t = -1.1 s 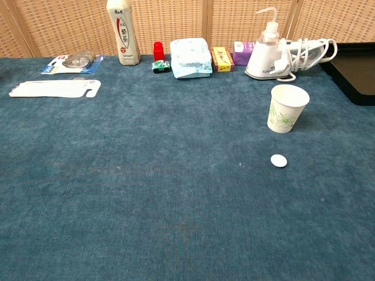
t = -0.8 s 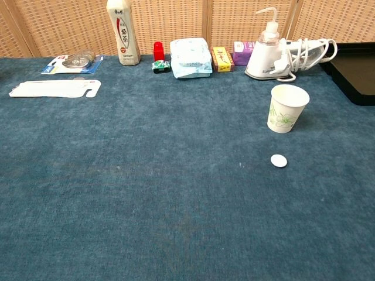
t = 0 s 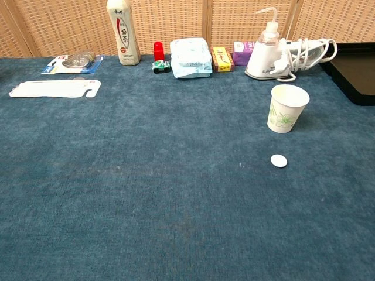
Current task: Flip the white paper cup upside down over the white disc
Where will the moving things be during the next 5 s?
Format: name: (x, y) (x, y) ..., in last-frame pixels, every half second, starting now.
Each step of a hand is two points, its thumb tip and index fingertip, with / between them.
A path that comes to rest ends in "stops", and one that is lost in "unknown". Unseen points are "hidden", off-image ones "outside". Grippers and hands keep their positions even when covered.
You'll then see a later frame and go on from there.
white paper cup: (287, 108) (287, 108) (287, 108) (287, 108) (287, 108) (286, 108) (272, 106) (272, 113) (277, 118) (280, 119) (280, 119)
five-fingered robot hand: outside (330, 46)/(326, 20) (293, 66)/(290, 45) (281, 92)/(282, 71) (281, 104)/(284, 81) (278, 106)/(287, 86) (267, 94)/(280, 84) (270, 105)/(280, 92) (270, 111)/(275, 94) (267, 109)/(265, 89) (264, 120)/(263, 98)

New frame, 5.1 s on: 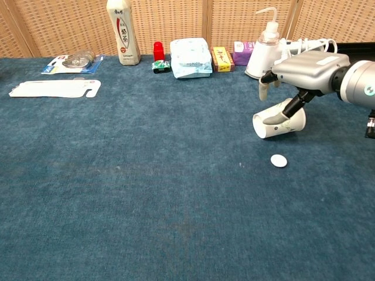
white paper cup: (280, 119) (280, 119) (280, 118) (281, 119) (279, 127) (273, 140) (272, 144) (276, 144) (283, 146) (291, 152) (291, 152)
five-fingered robot hand: (264, 122)/(262, 100) (267, 129)/(266, 107) (274, 130)/(262, 110) (274, 127)/(265, 107) (270, 129)/(265, 108) (266, 137)/(259, 116) (266, 141)/(260, 120) (274, 140)/(264, 120) (287, 136)/(269, 114) (302, 119)/(282, 93) (323, 74)/(322, 62)

